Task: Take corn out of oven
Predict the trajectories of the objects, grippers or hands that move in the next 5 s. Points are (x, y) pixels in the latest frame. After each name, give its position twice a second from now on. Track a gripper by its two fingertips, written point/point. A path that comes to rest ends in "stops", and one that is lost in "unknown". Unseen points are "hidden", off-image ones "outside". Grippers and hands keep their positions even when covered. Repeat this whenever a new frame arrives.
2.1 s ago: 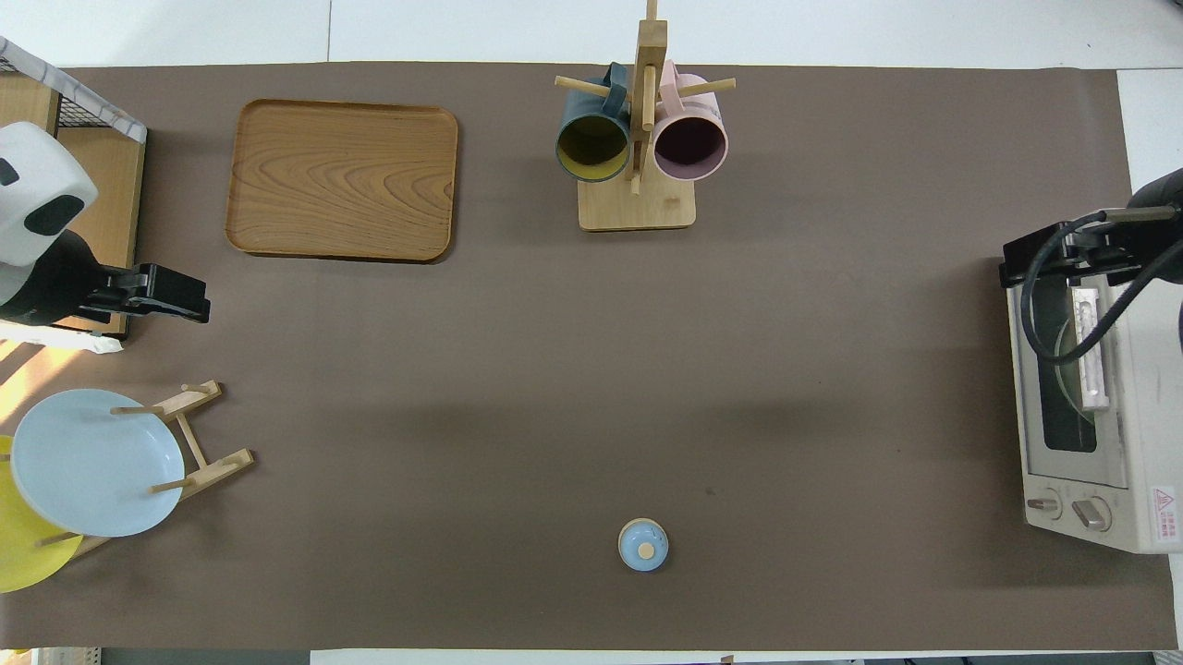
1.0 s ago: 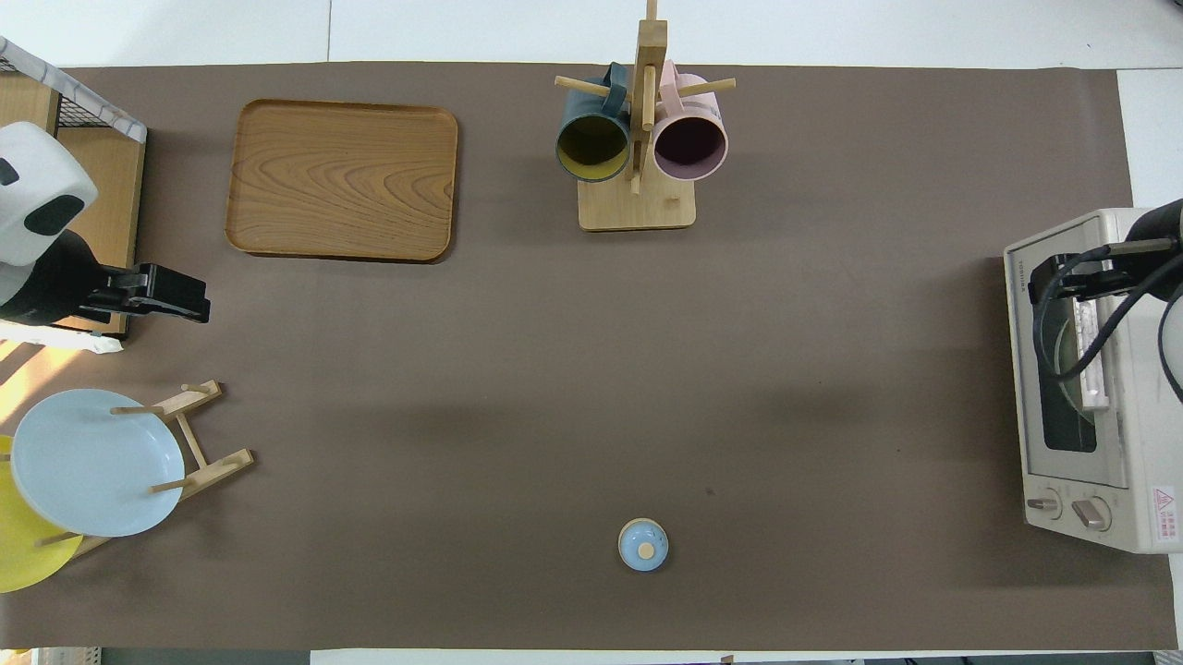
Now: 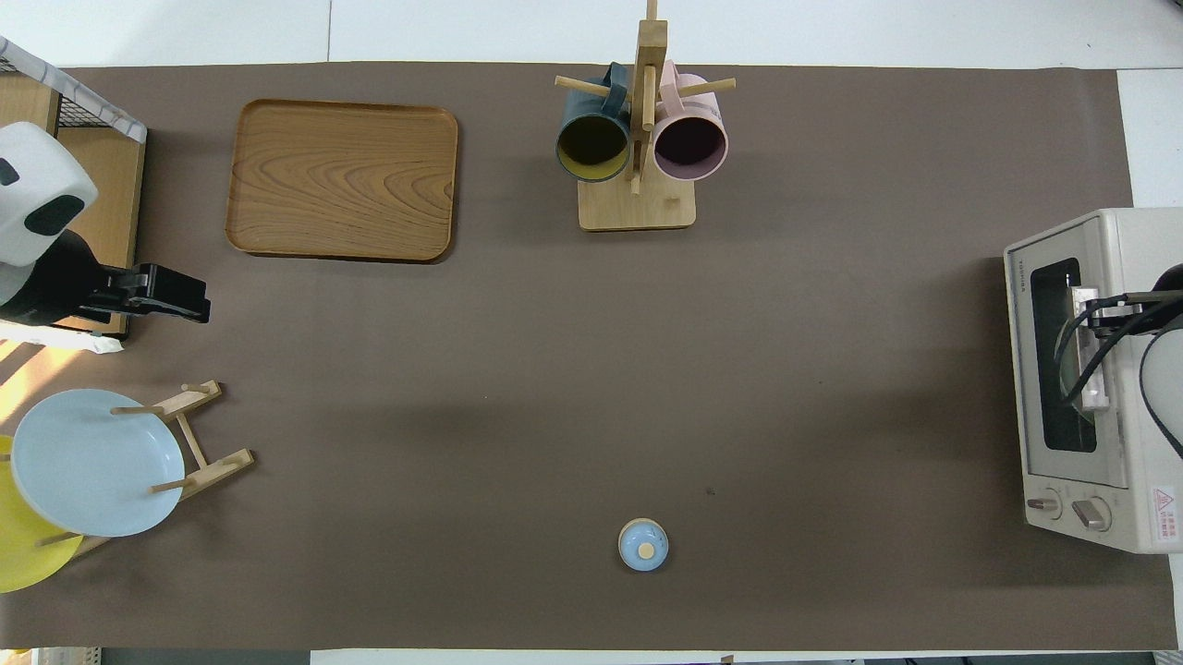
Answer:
oven door with glass window: (1067, 351) (1067, 351) (1067, 351) (1062, 352) (1029, 355) (984, 358) (966, 360) stops
light green plate: (1113, 364) (1113, 364) (1113, 364) (1113, 364) (1113, 364) hidden hidden hidden (1113, 364) (1107, 363) (1068, 360)
robot's right gripper: (1105, 327)/(1104, 327) (1106, 333)/(1106, 333) (1100, 337)/(1099, 337) (1097, 338)/(1096, 338) (1022, 340)/(1021, 340) (933, 343)/(932, 343) (898, 348)/(897, 348) (889, 355)/(888, 355) (856, 358)/(855, 358) (896, 351)/(890, 350) (1001, 361)/(953, 355)

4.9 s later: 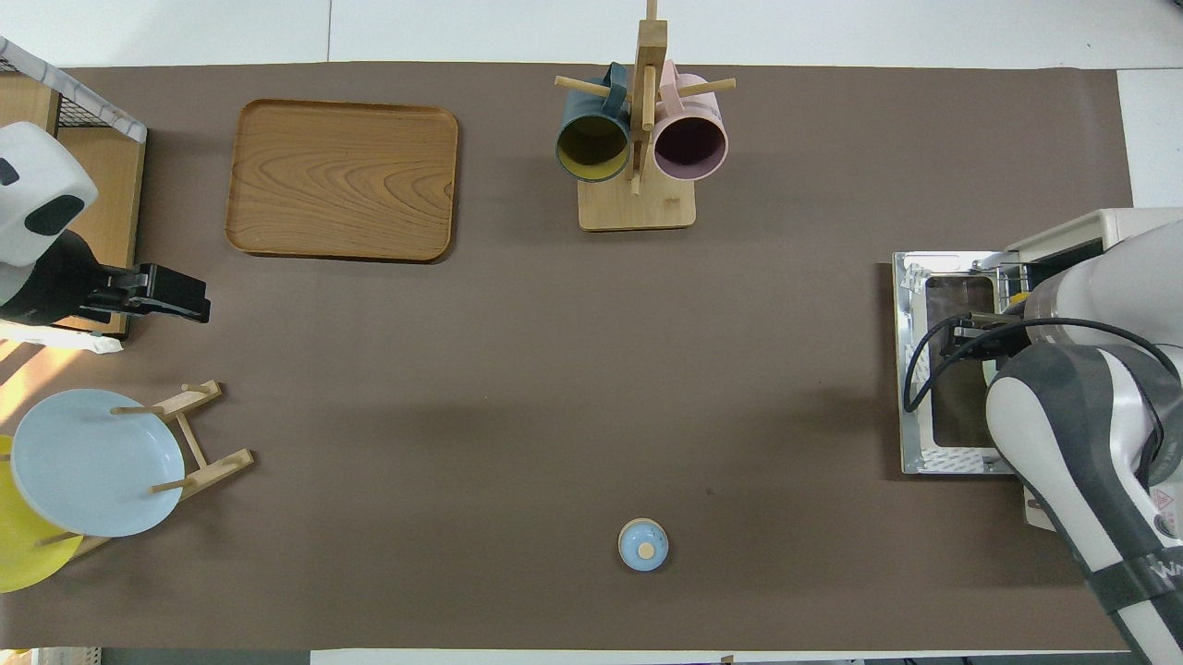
light green plate: (1072, 360) (1049, 360) (1040, 360) (965, 364) (806, 371) (672, 376) (636, 377) stops
yellow corn cob: (1046, 358) (1038, 359) (1036, 360) hidden (719, 377) (693, 376) (646, 376) (632, 379) stops
robot's left gripper: (198, 308)/(104, 310) (198, 308)/(104, 310) (198, 308)/(104, 310) (198, 308)/(104, 310) (198, 308)/(104, 310) (198, 308)/(104, 310) (198, 308)/(104, 310) (215, 310)/(121, 309) (379, 340)/(294, 322) (573, 374)/(501, 350) (655, 382)/(588, 359)
robot's right gripper: (998, 361)/(950, 355) (1006, 370)/(966, 367) (986, 378)/(975, 377) (868, 364)/(866, 364) (711, 363)/(709, 363) (589, 371)/(587, 371) (593, 352)/(559, 343) (719, 308)/(716, 307) (861, 330)/(860, 330) (876, 339)/(875, 339) (898, 340)/(897, 340)

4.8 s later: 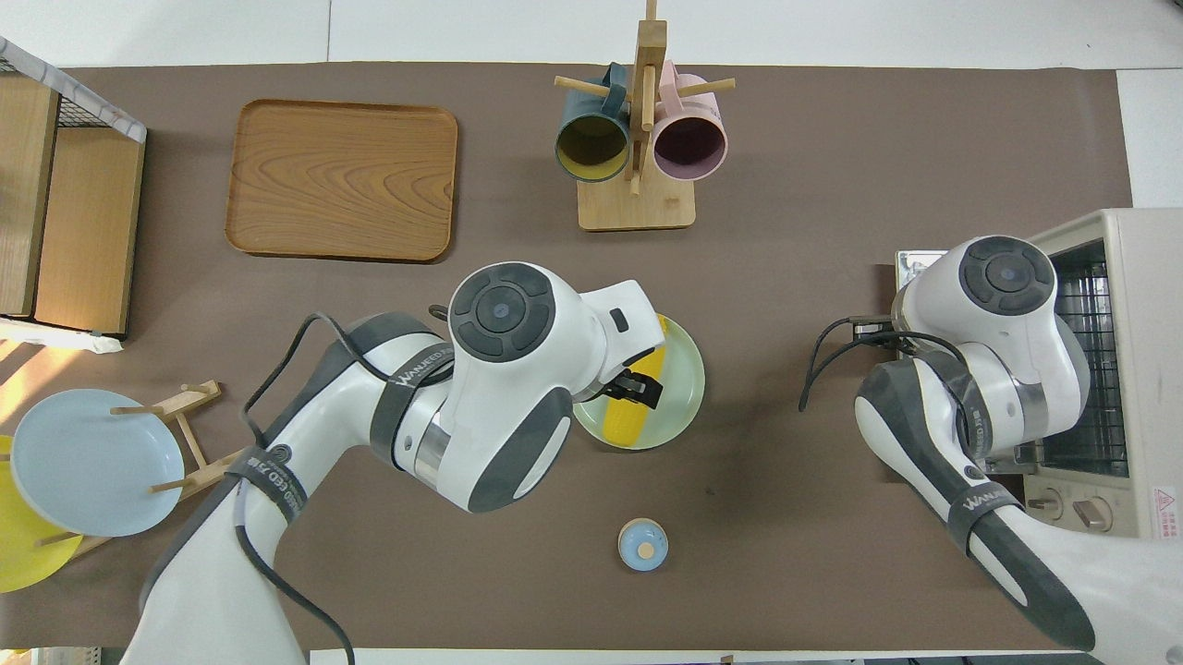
oven door with glass window: (961, 362) (1008, 357) (1051, 353) (1067, 351) stops
yellow corn cob: (636, 379) (638, 379) (642, 379) (642, 378) (607, 341) (453, 266) (353, 212) (360, 179) stops
robot's left gripper: (632, 387)/(564, 363) (666, 376)/(603, 355) (673, 388)/(611, 370) (661, 380)/(615, 368) (630, 340)/(590, 333) (467, 255)/(424, 254) (370, 206)/(330, 208) (374, 175)/(338, 178) (374, 174)/(339, 176) (373, 166)/(310, 171) (294, 154)/(216, 164)
robot's right gripper: (890, 341)/(890, 341) (931, 335)/(930, 336) (1090, 324)/(1089, 324) (1097, 326)/(1091, 327) (1097, 301)/(1020, 308) (1067, 271)/(969, 282) (1000, 274)/(901, 280) (1013, 273)/(914, 278) (1030, 282)/(929, 286) (1050, 290)/(947, 291) (1078, 281)/(974, 281)

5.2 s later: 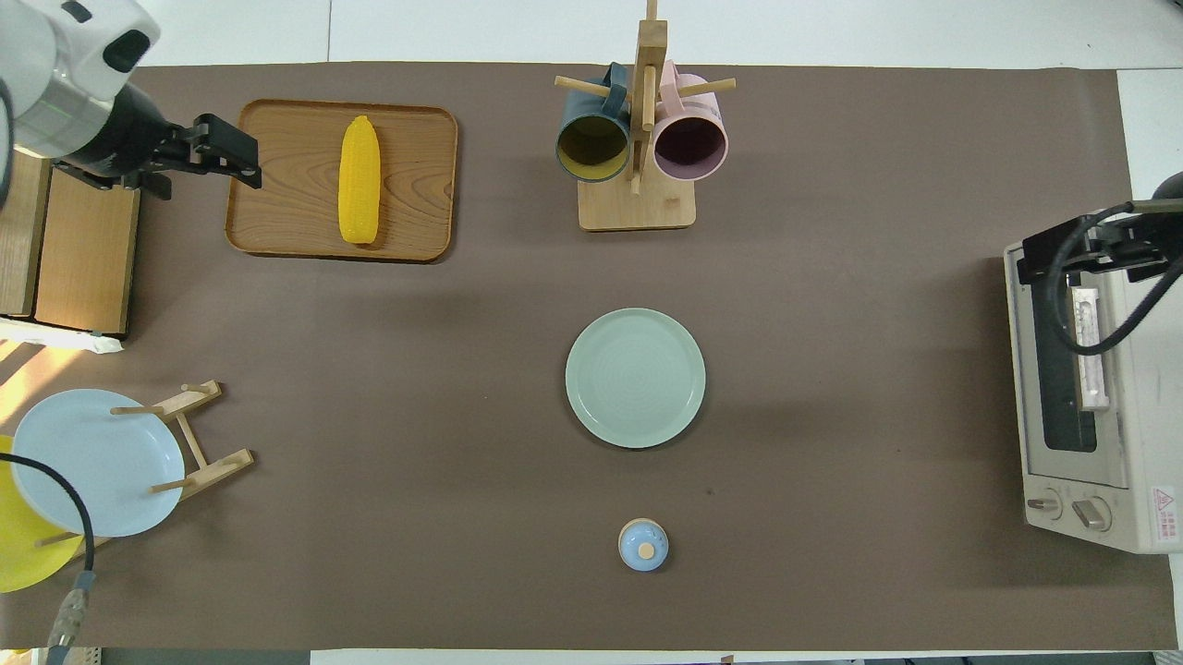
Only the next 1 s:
robot's left gripper: (253, 173)/(168, 184) (184, 260)/(89, 275) (196, 302)/(98, 311)
robot's right gripper: (1126, 269)/(1023, 272) (1181, 268)/(1080, 274) (1181, 267)/(1078, 273)

